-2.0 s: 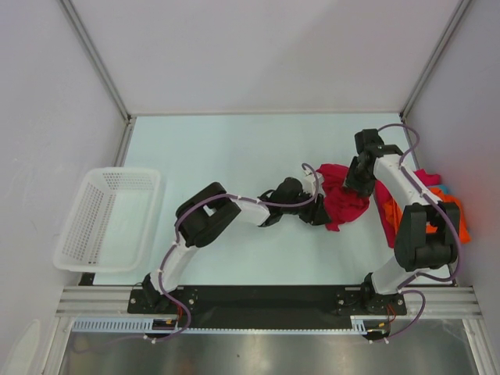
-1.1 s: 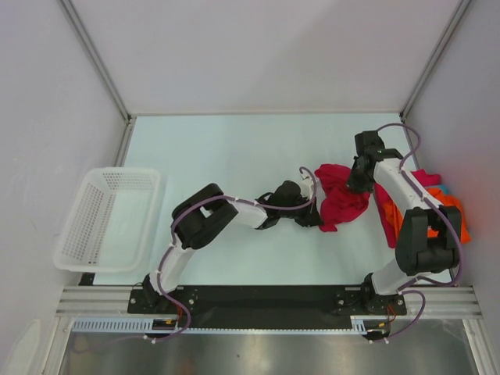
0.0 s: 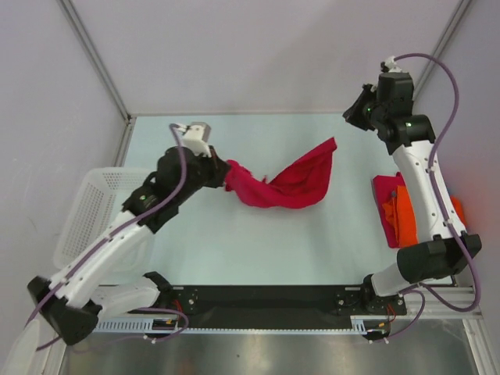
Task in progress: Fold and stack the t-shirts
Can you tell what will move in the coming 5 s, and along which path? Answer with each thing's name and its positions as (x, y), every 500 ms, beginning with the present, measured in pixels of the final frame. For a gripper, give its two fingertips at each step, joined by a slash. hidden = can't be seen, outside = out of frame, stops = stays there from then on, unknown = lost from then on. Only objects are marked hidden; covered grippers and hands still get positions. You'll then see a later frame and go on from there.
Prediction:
red t-shirt: (283, 184) (228, 206) (230, 208) (231, 209) (231, 210) (231, 210) (231, 210) (234, 201) (278, 147) (262, 192) (253, 207)
robot's left gripper: (230, 165)/(230, 165) (201, 167)/(201, 167) (199, 178)/(199, 178) (202, 181)/(202, 181) (205, 182)/(205, 182) (204, 182)/(204, 182) (203, 181)/(203, 181) (177, 177)/(177, 177) (136, 153)/(136, 153) (160, 170)/(160, 170) (171, 177)/(171, 177)
robot's right gripper: (346, 114)/(346, 114) (339, 115)/(341, 116) (288, 188)/(293, 189) (251, 196)/(255, 197) (237, 192)/(242, 192) (236, 200)/(240, 201) (241, 202)/(241, 202) (279, 156)/(279, 156) (361, 87)/(361, 87) (321, 127)/(322, 127) (291, 152)/(299, 154)

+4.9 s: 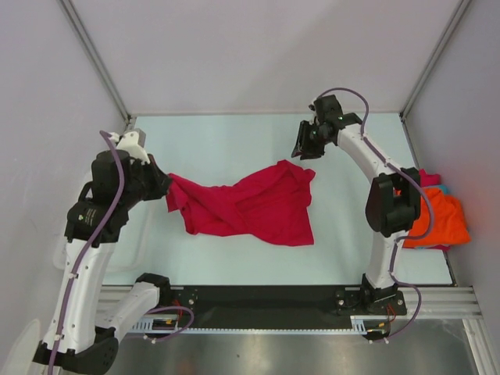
red t-shirt: (252, 207) (258, 208) (264, 210) (259, 216) (259, 216) (259, 216) (259, 216) (259, 216) (259, 216) (258, 215) (254, 213)
robot's left gripper: (170, 178)/(170, 178) (185, 186)/(185, 186) (207, 219)/(214, 225) (203, 224)/(221, 227) (194, 230)/(215, 224) (199, 239)/(211, 228) (193, 248)/(205, 235) (195, 254)/(203, 245) (200, 246)/(200, 246) (199, 225)/(199, 225) (195, 203)/(195, 203)

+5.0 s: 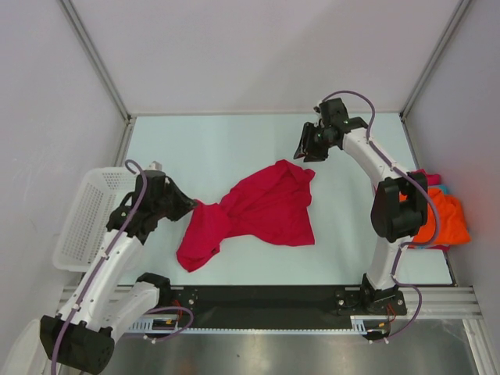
red t-shirt: (254, 213) (252, 213) (252, 213) (252, 213) (253, 207) (256, 190) (260, 173) (263, 183) (257, 212) (252, 227) (252, 227)
robot's left gripper: (196, 203)/(196, 203) (189, 197)/(189, 197) (187, 198)/(187, 198) (189, 203)/(189, 203) (189, 201)/(189, 201) (184, 191)/(184, 191) (153, 160)/(153, 160) (93, 177)/(93, 177) (138, 176)/(138, 176) (166, 188)/(166, 188) (168, 185)/(168, 185)
robot's right gripper: (295, 157)/(304, 160) (297, 169)/(306, 172) (295, 176)/(304, 178) (294, 183)/(301, 184) (295, 184)/(295, 184) (304, 165)/(304, 165) (345, 117)/(345, 117) (409, 91)/(409, 91) (340, 116)/(340, 116) (297, 170)/(301, 171) (301, 183)/(309, 184)

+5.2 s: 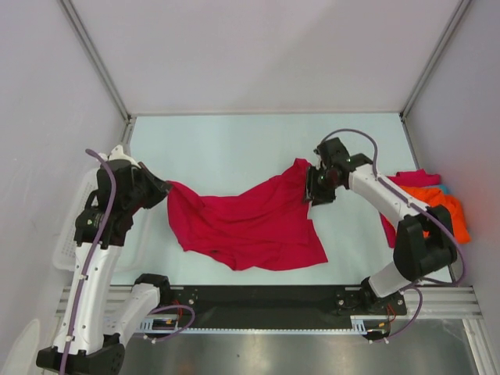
red t-shirt: (252, 227) (252, 227) (252, 227) (251, 226) (247, 221) (243, 216) (231, 190) (245, 178) (236, 185) (241, 188) (240, 175)
robot's left gripper: (169, 184)/(169, 184) (172, 184)/(172, 184) (172, 184)/(172, 184) (172, 184)/(172, 184) (170, 184)/(170, 184) (165, 162)/(165, 162) (122, 152)/(122, 152) (74, 157)/(74, 157) (48, 164)/(48, 164) (99, 131)/(99, 131) (86, 121)/(86, 121)
robot's right gripper: (303, 203)/(311, 204) (303, 230)/(311, 231) (301, 238)/(308, 239) (301, 240)/(308, 241) (303, 240)/(303, 240) (302, 165)/(302, 165) (352, 105)/(352, 105) (395, 100)/(395, 100) (415, 98)/(415, 98) (383, 107)/(383, 107) (396, 107)/(396, 107)

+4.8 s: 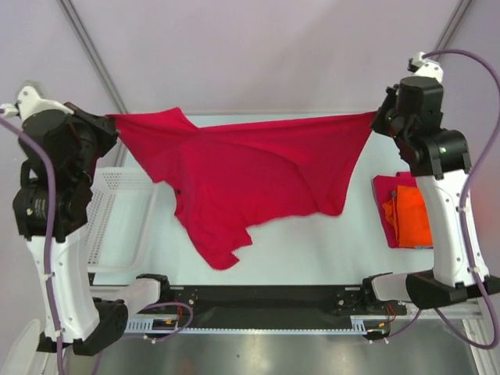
red t-shirt: (242, 173) (237, 178) (239, 195) (245, 211) (245, 203) stops
robot's left gripper: (107, 117)/(107, 117) (42, 137)/(42, 137) (86, 128)/(86, 128) (161, 132)/(161, 132) (170, 124)/(177, 118) (162, 131)/(182, 114) (161, 161)/(181, 142) (170, 194)/(190, 177) (174, 197)/(194, 182) (175, 198)/(195, 183) (176, 201)/(196, 186)
robot's right gripper: (379, 114)/(379, 114) (418, 104)/(418, 104) (399, 102)/(399, 102) (336, 148)/(336, 148) (331, 143)/(331, 143) (329, 141)/(339, 144) (331, 169)/(341, 172) (322, 210)/(333, 212) (315, 215)/(325, 216) (317, 216)/(326, 218) (320, 221)/(326, 222)

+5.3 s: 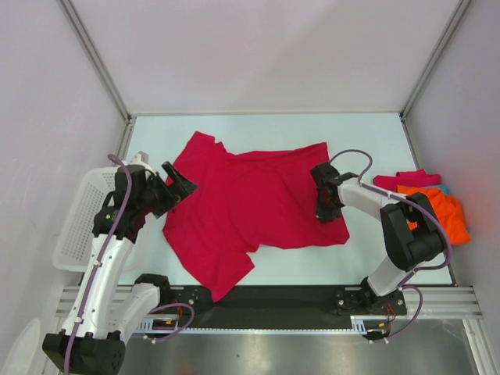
red t-shirt: (245, 205) (245, 205) (250, 205) (256, 205) stops
robot's right gripper: (323, 221)/(323, 221) (332, 209)/(332, 209) (339, 214)/(339, 214) (349, 212)/(349, 212) (336, 193)/(342, 195) (322, 157)/(328, 158) (328, 152)/(329, 152) (334, 149)/(334, 149) (342, 139)/(342, 139) (339, 147)/(341, 148) (338, 147)/(340, 148)

